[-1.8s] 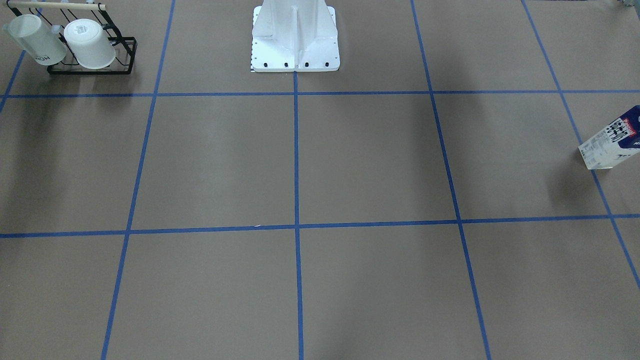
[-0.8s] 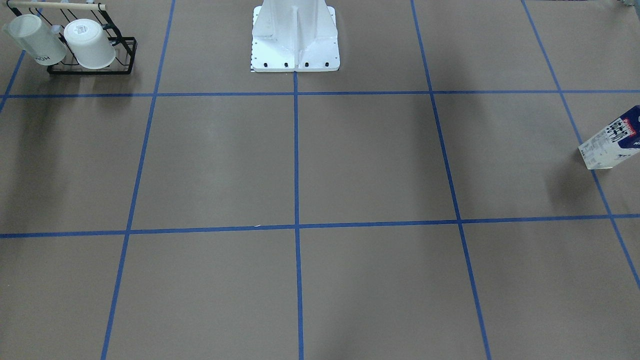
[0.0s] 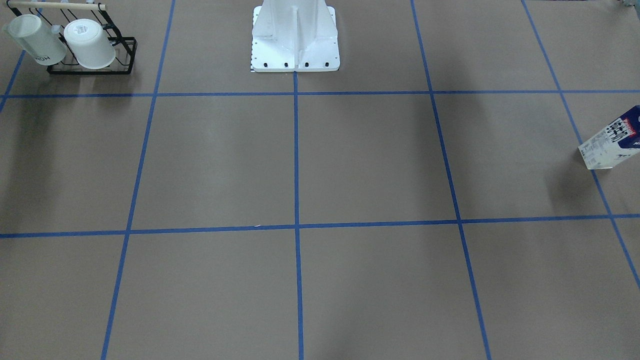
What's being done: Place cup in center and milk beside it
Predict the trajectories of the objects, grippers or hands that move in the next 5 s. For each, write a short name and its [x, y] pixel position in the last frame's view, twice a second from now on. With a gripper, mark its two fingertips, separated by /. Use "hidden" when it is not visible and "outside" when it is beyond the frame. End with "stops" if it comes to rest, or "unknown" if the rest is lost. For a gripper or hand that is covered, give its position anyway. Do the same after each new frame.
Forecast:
white mug with grey interior: hidden hidden hidden hidden hidden hidden hidden hidden [140, 196] [187, 194] [243, 191]
robot's right gripper: outside outside outside outside outside outside outside outside [83, 196]/[81, 196] [228, 177]/[227, 177] [274, 178]/[272, 177]

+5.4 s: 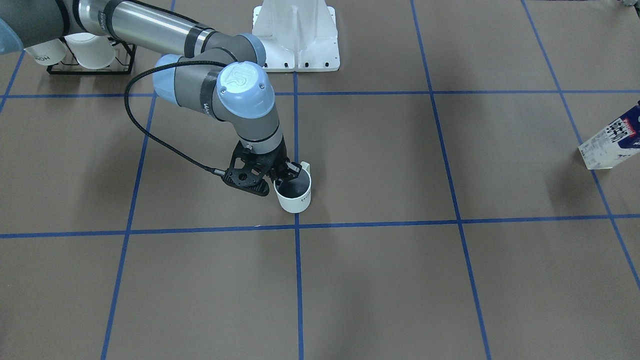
robot's right gripper: [279, 185]/[278, 184] [286, 190]/[274, 186] [285, 195]/[250, 184] [269, 196]/[234, 185] [263, 197]/[227, 186] [259, 197]/[224, 186] [260, 197]/[226, 185] [262, 196]/[227, 185] [255, 195]/[220, 184] [205, 191]/[169, 183] [102, 180]/[63, 174]

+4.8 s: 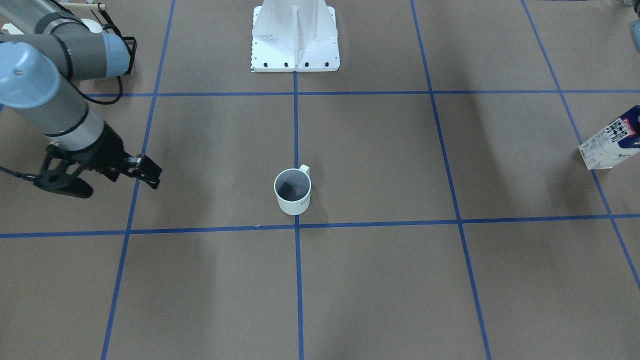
blue and white milk carton: [615, 139] [614, 142] [612, 145] [546, 170] [461, 190] [373, 198] [353, 199] [347, 200] stops
robot's left gripper: outside outside outside [621, 159]/[594, 159] [477, 183]/[446, 185] [389, 193]/[358, 193] [365, 201]/[335, 201] [361, 198]/[331, 199] [360, 196]/[329, 198] [365, 191]/[320, 192] [397, 180]/[348, 179]
robot's right gripper: [153, 186]/[115, 179] [84, 177]/[44, 170] [79, 177]/[39, 170] [59, 179]/[18, 171] [33, 180]/outside [13, 176]/outside [12, 176]/outside [12, 176]/outside [12, 176]/outside [14, 178]/outside [19, 178]/outside

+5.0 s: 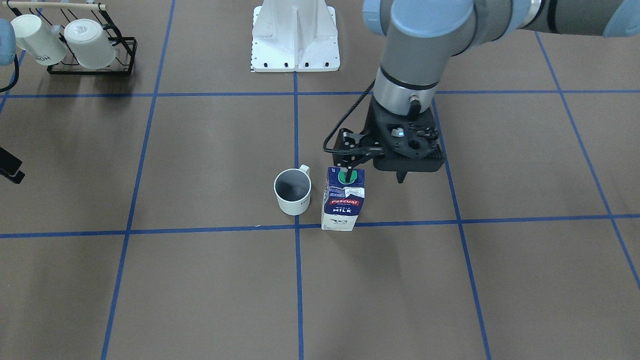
robot's left gripper: [406, 179]/[356, 178] [530, 169]/[477, 164] outside/[600, 155] outside outside outside outside stops
robot's right gripper: [19, 178]/outside [1, 174]/outside outside outside outside outside outside outside outside outside outside

